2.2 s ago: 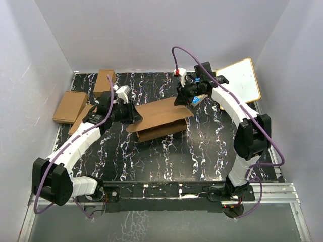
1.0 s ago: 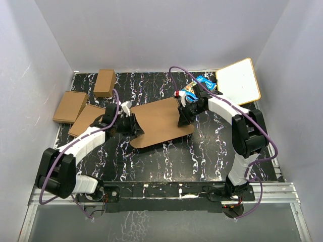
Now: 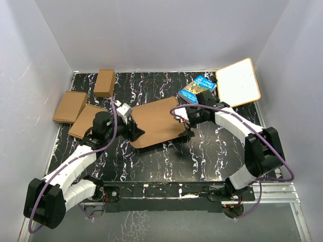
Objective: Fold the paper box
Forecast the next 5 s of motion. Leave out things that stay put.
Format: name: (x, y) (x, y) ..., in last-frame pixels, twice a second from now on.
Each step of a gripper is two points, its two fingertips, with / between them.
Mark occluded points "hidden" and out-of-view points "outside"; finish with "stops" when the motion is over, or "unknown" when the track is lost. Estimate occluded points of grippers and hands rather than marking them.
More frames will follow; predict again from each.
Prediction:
large brown cardboard box: (158, 122) (156, 121) (156, 119) (156, 118) (156, 117) (156, 116) stops
robot's left gripper: (138, 125)/(145, 131) (145, 129)/(150, 139) (145, 129)/(150, 138) (145, 127)/(149, 134) (143, 124)/(151, 135) (151, 109)/(157, 111) (155, 115)/(159, 116) (155, 114)/(159, 114) (153, 112)/(159, 112) (130, 116)/(144, 116) (129, 127)/(141, 123)
robot's right gripper: (178, 135)/(174, 118) (176, 132)/(173, 119) (174, 129)/(172, 120) (174, 129)/(172, 119) (174, 129)/(173, 118) (172, 129)/(171, 128) (169, 131)/(169, 130) (168, 126)/(169, 125) (175, 118)/(175, 116) (177, 106)/(181, 103) (175, 96)/(180, 93)

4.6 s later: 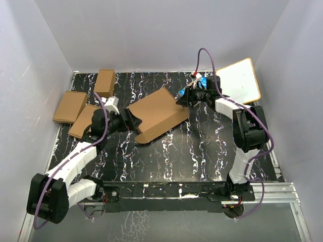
large brown cardboard box: (158, 115) (157, 115) (159, 116) (164, 117) (167, 119) (168, 120) (169, 120) (170, 118) (172, 118) (174, 119) (176, 118)
robot's left gripper: (128, 121)/(142, 120) (130, 128)/(141, 123) (130, 131)/(140, 124) (134, 134)/(142, 125) (136, 133)/(143, 124) (136, 132)/(143, 124) (136, 132)/(144, 124) (137, 131)/(144, 123) (140, 127)/(147, 118) (144, 125)/(151, 117) (150, 124)/(156, 116)
robot's right gripper: (176, 102)/(181, 100) (175, 100)/(180, 98) (180, 105)/(181, 105) (185, 110)/(186, 111) (191, 111)/(192, 111) (189, 104)/(193, 105) (185, 103)/(187, 104) (190, 103)/(191, 104) (190, 103)/(191, 104) (193, 103)/(194, 103) (194, 103)/(194, 103)

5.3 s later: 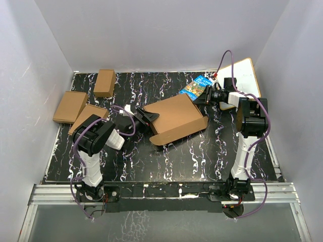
large brown cardboard box: (176, 118) (176, 119) (171, 116) (162, 111) (153, 107) (152, 107) (152, 108) (151, 105) (161, 101) (168, 106) (169, 122)
robot's left gripper: (153, 122)/(158, 114) (153, 120)/(157, 114) (150, 117)/(152, 110) (137, 112)/(138, 102) (136, 112)/(138, 101) (137, 113)/(138, 102) (137, 114)/(138, 101) (133, 114)/(133, 96) (126, 111)/(129, 95) (127, 116)/(135, 110) (129, 122)/(138, 117)
robot's right gripper: (194, 103)/(195, 103) (194, 103)/(197, 105) (199, 95)/(204, 89) (176, 123)/(174, 103) (163, 123)/(162, 103) (161, 120)/(161, 104) (161, 118)/(162, 106) (164, 117)/(166, 105) (170, 109)/(175, 99) (177, 102)/(181, 98) (175, 116)/(177, 119)

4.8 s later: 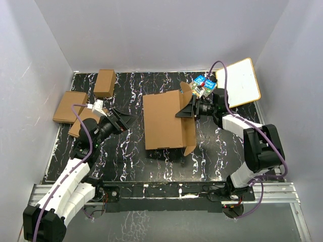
large brown cardboard box: (169, 120) (169, 125) (170, 129) stops
robot's left gripper: (129, 121)/(138, 116) (130, 131)/(140, 124) (130, 131)/(140, 124) (128, 126)/(139, 120) (131, 128)/(141, 123) (132, 127)/(143, 123) (139, 135)/(151, 133) (143, 134)/(154, 132) (144, 135)/(155, 133) stops
robot's right gripper: (176, 114)/(179, 116) (175, 119)/(178, 124) (177, 124)/(186, 128) (189, 123)/(201, 122) (193, 137)/(199, 126) (197, 154)/(194, 137) (194, 162)/(189, 148) (190, 160)/(186, 153) (187, 159)/(186, 155) (187, 156)/(187, 155) (189, 154)/(189, 153)

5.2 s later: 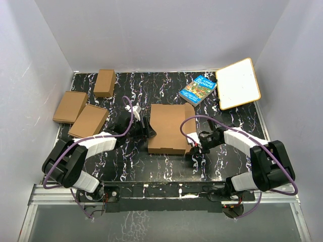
large brown cardboard box: (171, 130) (171, 130) (171, 129) (171, 128) (171, 128) (171, 128) (171, 128) (171, 128) (172, 130) (172, 136) (164, 139)
robot's left gripper: (146, 134)/(155, 133) (147, 135)/(155, 133) (147, 134)/(155, 133) (147, 134)/(155, 132) (147, 132)/(155, 131) (145, 132)/(155, 131) (139, 124)/(148, 123) (143, 148)/(144, 148) (147, 150)/(148, 150) (139, 134)/(143, 134) (151, 113)/(154, 112)
robot's right gripper: (190, 154)/(190, 153) (189, 152)/(189, 151) (188, 152)/(188, 151) (186, 152)/(186, 151) (183, 152)/(183, 150) (187, 148)/(187, 141) (195, 118)/(195, 117) (187, 97)/(187, 97) (185, 106)/(186, 106) (193, 124)/(193, 124) (191, 147)/(191, 146)

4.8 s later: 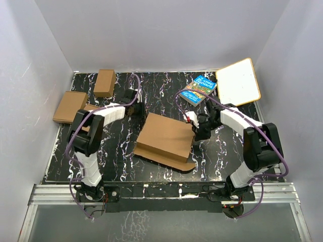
large brown cardboard box: (165, 141) (163, 135) stops
robot's left gripper: (144, 120)/(148, 119) (159, 106)/(162, 106) (139, 94)/(149, 99) (159, 148)/(162, 161) (162, 163)/(164, 177) (162, 161)/(165, 173) (162, 162)/(165, 173) (163, 163)/(165, 173) (162, 164)/(164, 172) (162, 165)/(164, 171) (165, 165)/(166, 168)
robot's right gripper: (194, 140)/(194, 139) (186, 149)/(186, 147) (184, 140)/(183, 136) (179, 131)/(178, 125) (183, 137)/(182, 130) (184, 137)/(183, 129) (185, 135)/(185, 127) stops

